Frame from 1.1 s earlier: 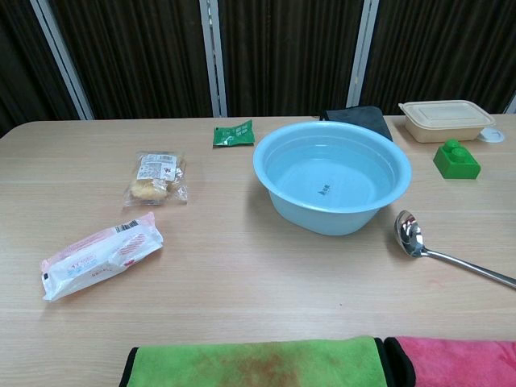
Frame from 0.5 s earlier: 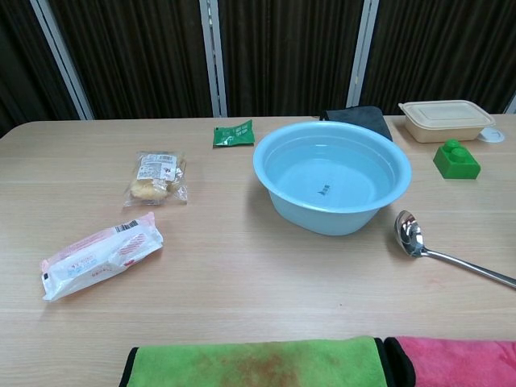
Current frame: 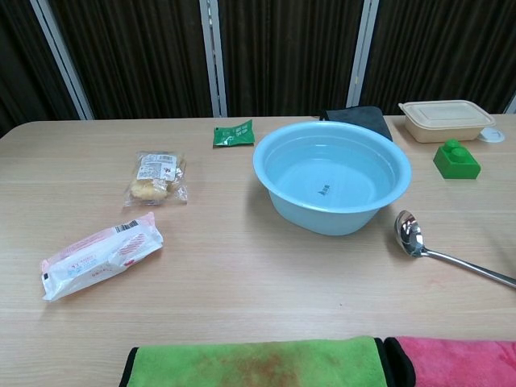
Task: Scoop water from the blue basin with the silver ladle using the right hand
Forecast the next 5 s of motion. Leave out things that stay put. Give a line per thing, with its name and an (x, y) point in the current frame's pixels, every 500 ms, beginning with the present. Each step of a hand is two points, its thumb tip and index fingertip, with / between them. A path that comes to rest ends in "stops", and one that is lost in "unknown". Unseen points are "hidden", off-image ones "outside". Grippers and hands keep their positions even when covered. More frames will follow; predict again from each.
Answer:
silver ladle: (467, 263) (467, 263) (467, 263) (467, 263) (467, 263) (467, 263) (467, 263) (467, 263) (468, 266) (472, 276) (479, 275)
right robot hand: outside (514, 276)/(514, 252) (514, 280)/(501, 255) (504, 278)/(485, 254) (498, 272)/(482, 249) (503, 276)/(487, 253) (506, 283)/(491, 259) (502, 289)/(487, 268) (499, 288)/(492, 274) (499, 285)/(499, 276) (512, 279)/(512, 271)

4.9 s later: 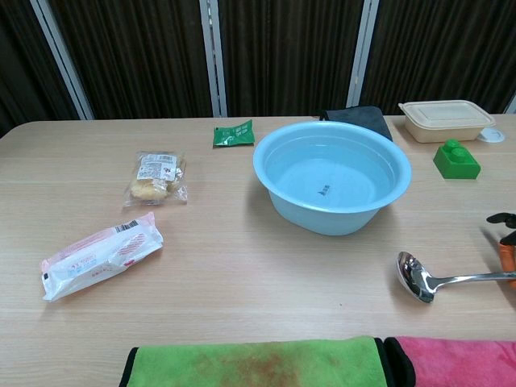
silver ladle: (477, 277) (485, 266) (502, 223) (498, 179) (466, 162) (421, 163) (389, 173) (375, 185) (368, 177) (367, 136) (382, 121)
right robot hand: (511, 283)/(510, 275) (514, 264)/(514, 256) outside outside outside (460, 153)/(459, 145) (412, 169)/(410, 161) (398, 187)/(397, 177) (386, 176)/(385, 167) (394, 130)/(391, 122) (407, 117)/(406, 108)

